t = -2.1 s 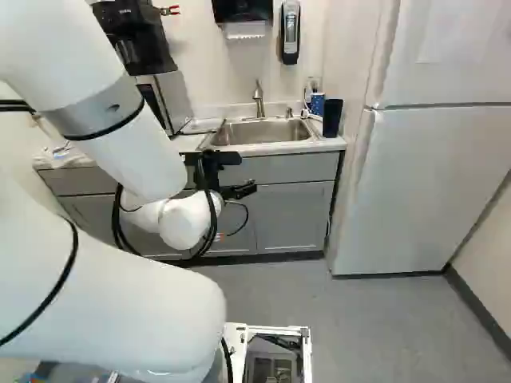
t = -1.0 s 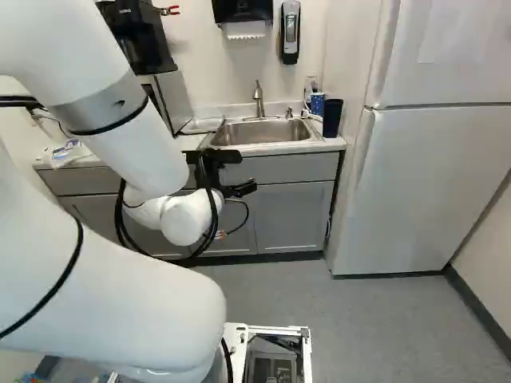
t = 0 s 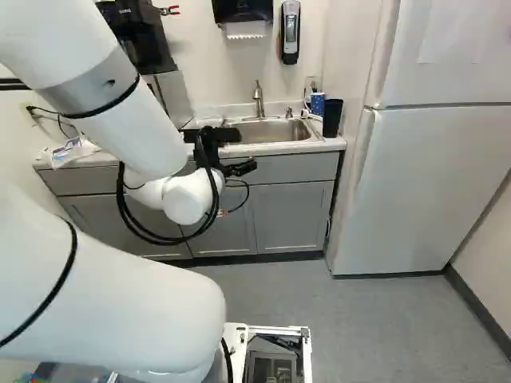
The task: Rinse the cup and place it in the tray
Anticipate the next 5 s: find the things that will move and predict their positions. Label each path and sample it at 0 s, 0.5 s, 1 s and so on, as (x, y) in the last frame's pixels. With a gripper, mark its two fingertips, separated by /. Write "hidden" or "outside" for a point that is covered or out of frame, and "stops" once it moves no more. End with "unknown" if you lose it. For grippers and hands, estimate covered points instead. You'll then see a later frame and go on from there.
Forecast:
black two-finger gripper: (206, 164)/(254, 160) (207, 152)/(255, 149) (208, 140)/(256, 138) (209, 132)/(258, 131) (209, 127)/(258, 126) (209, 121)/(258, 120) (208, 112)/(257, 111) (208, 102)/(257, 102) (208, 95)/(257, 94) (208, 87)/(257, 86) (208, 81)/(257, 80)

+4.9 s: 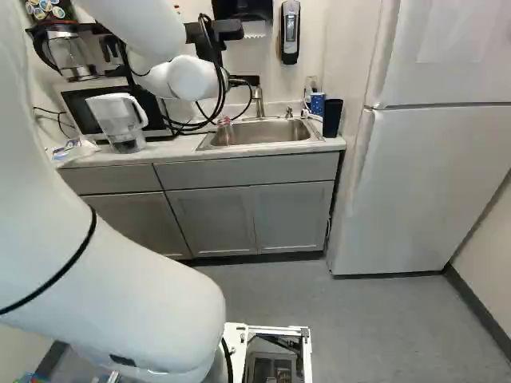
metal faucet handle: (258, 87) (258, 87) (258, 87) (258, 87) (256, 87) (254, 88) (250, 89) (247, 90) (242, 91) (233, 92) (228, 93)

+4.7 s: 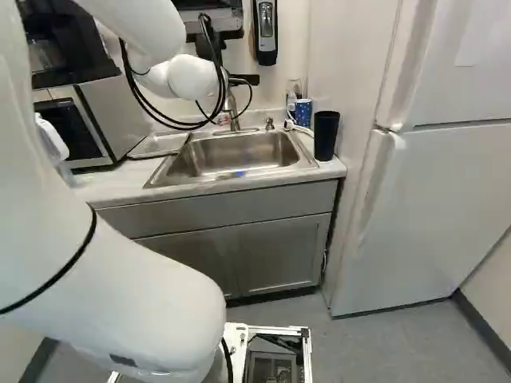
black two-finger gripper: (208, 81)/(257, 80) (208, 81)/(257, 80) (208, 80)/(257, 80) (211, 80)/(258, 79) (214, 80)/(259, 80) (216, 82)/(259, 82) (218, 84)/(259, 85) stops

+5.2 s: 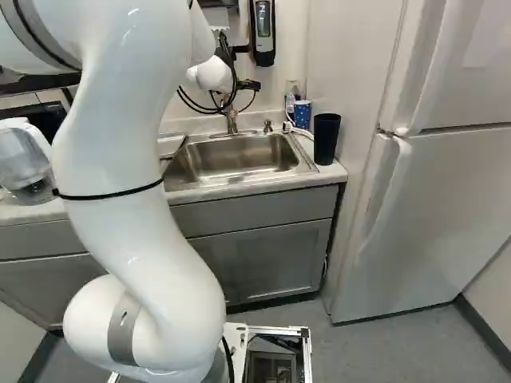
black two-finger gripper: (220, 84)/(259, 85) (220, 78)/(259, 79) (218, 76)/(258, 77) (216, 76)/(256, 77) (209, 80)/(252, 81) (202, 88)/(247, 90) (196, 102)/(243, 104) (191, 120)/(241, 121) (190, 135)/(240, 134) (192, 142)/(240, 141) (194, 139)/(239, 140)

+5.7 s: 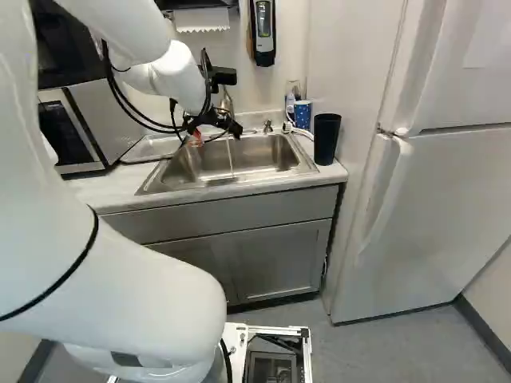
black two-finger gripper: (196, 135)/(237, 138) (197, 128)/(236, 136) (200, 121)/(236, 135) (205, 111)/(238, 129) (210, 102)/(244, 123) (214, 98)/(249, 119) (217, 96)/(253, 117) (221, 97)/(255, 118) (225, 98)/(261, 115) (229, 97)/(268, 110) (232, 96)/(275, 104)

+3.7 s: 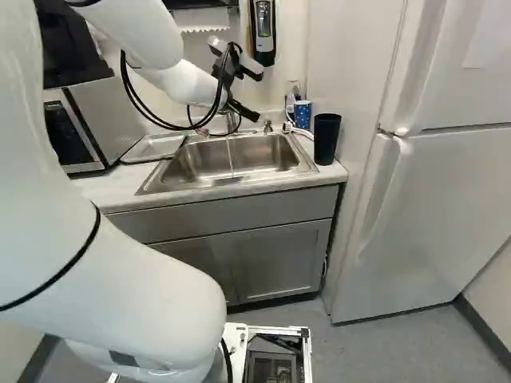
black two-finger gripper: (223, 98)/(256, 119) (226, 97)/(263, 113) (230, 96)/(271, 107) (234, 97)/(277, 104) (241, 104)/(282, 110) (246, 109)/(286, 117) (251, 114)/(290, 124) (255, 119)/(293, 131) (267, 118)/(300, 132) (275, 120)/(307, 136) (282, 127)/(309, 144)

